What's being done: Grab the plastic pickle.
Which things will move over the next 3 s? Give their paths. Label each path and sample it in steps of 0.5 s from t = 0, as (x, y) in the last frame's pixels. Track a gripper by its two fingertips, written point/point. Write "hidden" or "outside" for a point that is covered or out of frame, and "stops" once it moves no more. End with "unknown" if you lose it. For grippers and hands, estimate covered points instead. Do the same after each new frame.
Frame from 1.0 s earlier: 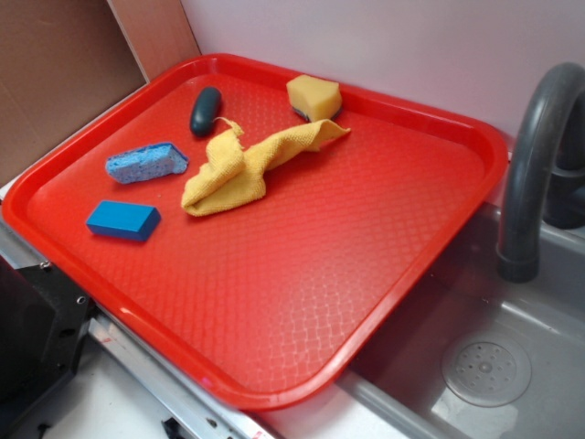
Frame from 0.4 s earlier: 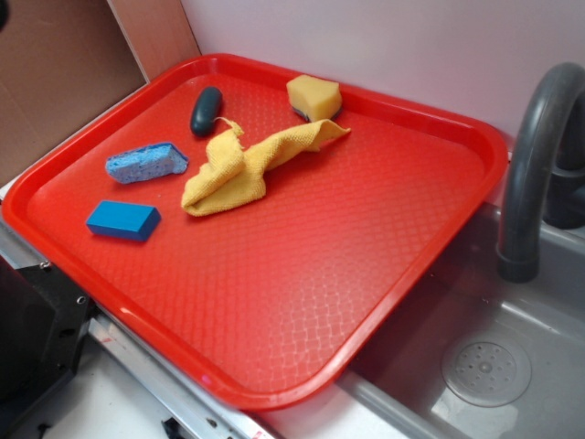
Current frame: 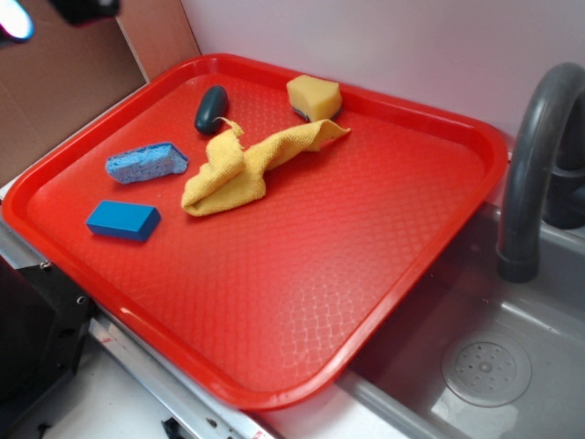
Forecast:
dark green plastic pickle: (211, 110) (209, 111) (211, 110) (203, 107) (195, 82) (187, 57) (182, 42)
robot's right gripper: (33, 32)/(103, 12) (110, 32)/(176, 2) (161, 85)/(219, 65) (190, 118)/(246, 105) (206, 119)/(245, 107) (195, 116)/(233, 109) (179, 8)/(220, 7)

